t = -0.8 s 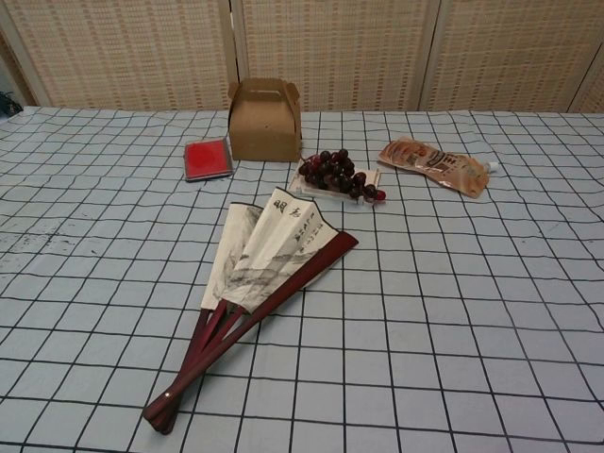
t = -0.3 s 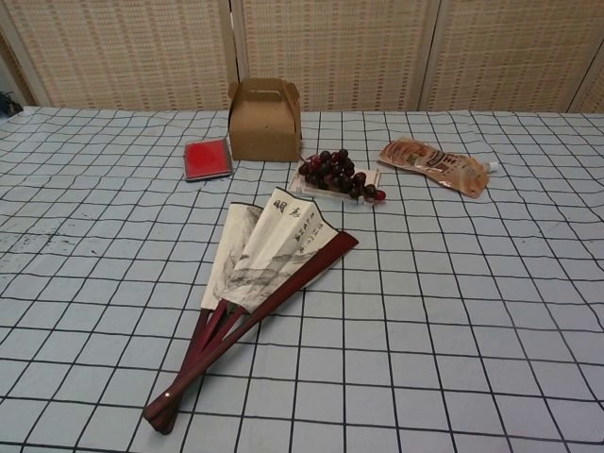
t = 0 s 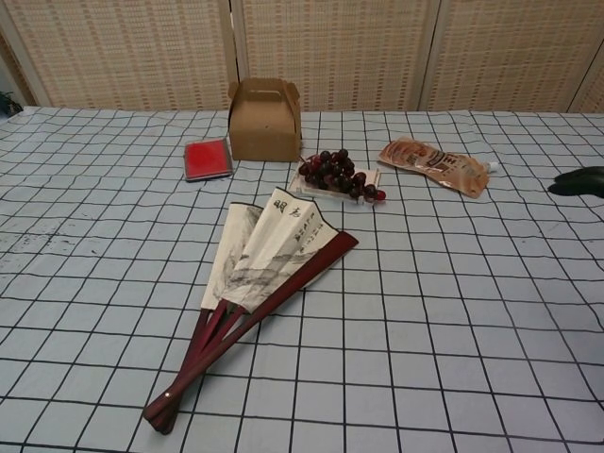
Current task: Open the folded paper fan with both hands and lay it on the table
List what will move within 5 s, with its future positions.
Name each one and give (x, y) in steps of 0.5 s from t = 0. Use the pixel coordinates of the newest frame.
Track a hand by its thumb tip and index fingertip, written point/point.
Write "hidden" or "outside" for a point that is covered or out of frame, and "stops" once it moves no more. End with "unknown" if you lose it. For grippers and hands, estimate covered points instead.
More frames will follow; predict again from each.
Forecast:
paper folding fan with dark red ribs: (257, 285) (257, 285) (257, 285) (253, 287) (213, 267) (154, 209) (126, 143) (111, 134) (104, 147) (113, 131) (142, 121)
right robot hand: (602, 269)/(548, 190) (405, 305)/(357, 234) (317, 306)/(290, 263) (290, 301)/(281, 282) (257, 264)/(256, 251) (216, 205)/(221, 195) (180, 137)/(188, 126) (155, 127)/(163, 116) (145, 141)/(155, 127) (163, 126)/(173, 114) (206, 89)/(216, 75)
left robot hand: outside outside outside outside outside outside (34, 241)/(59, 223) (76, 212)/(85, 202) (93, 182)/(89, 175) (73, 162)/(59, 157) (35, 149)/(24, 147)

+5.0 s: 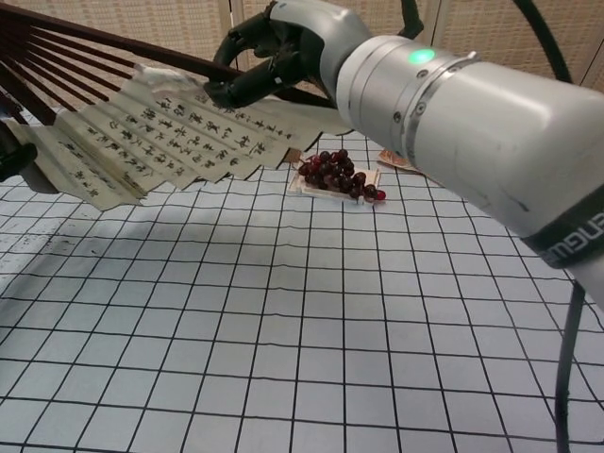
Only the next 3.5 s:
paper folding fan with dark red ribs: (142, 121) (170, 131) (194, 143) (206, 169) (236, 223) (240, 268) (207, 260) (183, 278)
right robot hand: (206, 89)/(216, 75) (249, 71)/(261, 57) (289, 68)/(302, 54) (322, 129)/(333, 114) (381, 224)/(387, 208) (436, 278)/(403, 246) (497, 281)/(433, 212) (557, 263)/(489, 181)
left robot hand: (35, 149)/(24, 147) (23, 149)/(13, 147) (12, 149)/(4, 147) (13, 162)/(6, 155) (29, 225)/(19, 193) (31, 271)/(22, 220) outside outside

